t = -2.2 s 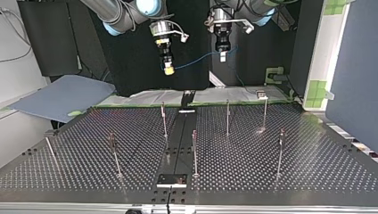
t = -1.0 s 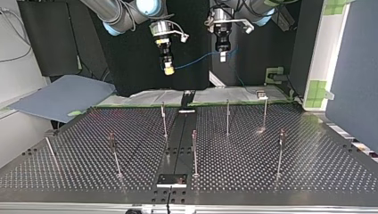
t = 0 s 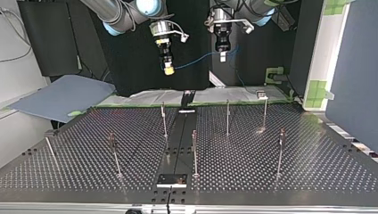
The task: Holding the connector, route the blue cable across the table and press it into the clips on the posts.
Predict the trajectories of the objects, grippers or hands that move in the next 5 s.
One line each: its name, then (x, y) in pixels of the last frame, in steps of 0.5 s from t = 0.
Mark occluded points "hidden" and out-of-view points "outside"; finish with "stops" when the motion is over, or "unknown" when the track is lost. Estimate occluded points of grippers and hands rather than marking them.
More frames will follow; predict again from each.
blue cable: (224, 55) (225, 55) (225, 55) (225, 55) (225, 55) (226, 55) (227, 55) (227, 55) (227, 55) (230, 59) (238, 70)
robot's left gripper: (223, 61) (223, 61) (223, 61) (223, 61) (223, 61) (222, 61) (222, 61) (222, 61) (223, 56) (226, 66) (240, 77)
robot's right gripper: (170, 71) (170, 71) (170, 71) (170, 71) (170, 71) (176, 63) (176, 63) (176, 63) (173, 69) (177, 81) (187, 90)

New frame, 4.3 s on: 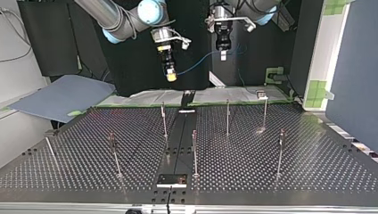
blue cable: (227, 55) (235, 65) (243, 76) (250, 86) (256, 95) (262, 103) (270, 113) (277, 122) (278, 126) (278, 130) (277, 131)
robot's left gripper: (224, 60) (233, 73) (251, 83) (270, 92) (278, 100) (285, 111) (298, 124) (307, 132) (306, 142) (309, 153) (303, 154)
robot's right gripper: (173, 77) (184, 87) (191, 94) (203, 98) (210, 104) (213, 112) (218, 122) (225, 134) (230, 144) (227, 150) (221, 157)

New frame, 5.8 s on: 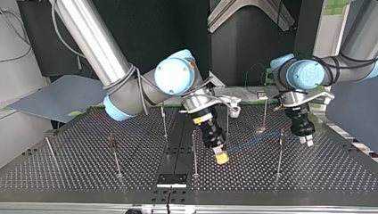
blue cable: (276, 132) (273, 131) (269, 131) (265, 130) (263, 130) (261, 131) (260, 131) (260, 132) (260, 132) (260, 133) (260, 129)
robot's left gripper: (308, 144) (303, 134) (290, 122) (286, 114) (269, 117) (252, 130) (245, 123) (259, 133) (258, 145) (260, 147) (258, 143)
robot's right gripper: (223, 154) (220, 142) (209, 130) (203, 130) (199, 132) (196, 134) (193, 135) stops

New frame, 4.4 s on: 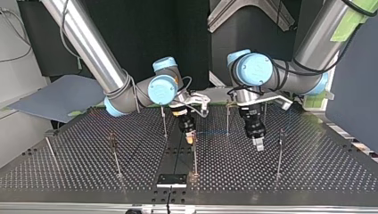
blue cable: (260, 134) (260, 130) (260, 125) (259, 118) (258, 107) (256, 99) (254, 98) (255, 102) (258, 108) (260, 111) (260, 111)
robot's left gripper: (259, 147) (259, 145) (258, 136) (255, 124) (248, 109) (244, 95) (239, 92) (241, 101) (243, 109) (250, 122) (250, 120)
robot's right gripper: (193, 136) (193, 136) (192, 129) (195, 120) (194, 111) (195, 109) (194, 111) (192, 112) (189, 115) (185, 121) (184, 123)

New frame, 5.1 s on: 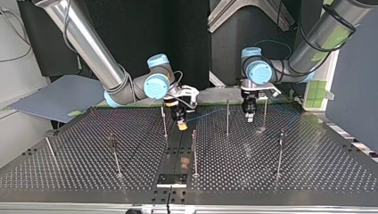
blue cable: (260, 111) (259, 114) (255, 121) (254, 123) stops
robot's left gripper: (250, 119) (248, 108) (238, 102) (221, 100) (207, 103) (211, 112) (209, 116) (208, 116) (209, 118) (213, 124) (219, 126)
robot's right gripper: (184, 123) (184, 122) (184, 122) (180, 122) (177, 125) (180, 122) (182, 122) (182, 122) (181, 122) (177, 130) (170, 135)

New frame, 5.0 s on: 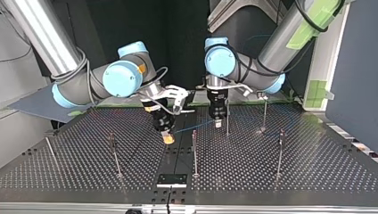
blue cable: (256, 125) (254, 127) (254, 132) (254, 136) (254, 135) (254, 133) (253, 136) (251, 137) (249, 136) (247, 134) (246, 134)
robot's left gripper: (219, 126) (222, 131) (220, 140) (211, 147) (215, 147) (219, 140) (216, 144) (218, 154) (219, 162) (213, 149) (210, 133)
robot's right gripper: (170, 135) (160, 141) (161, 138) (159, 139) (158, 139) (158, 141) (155, 138) (148, 141) (141, 144) (141, 141) (139, 136)

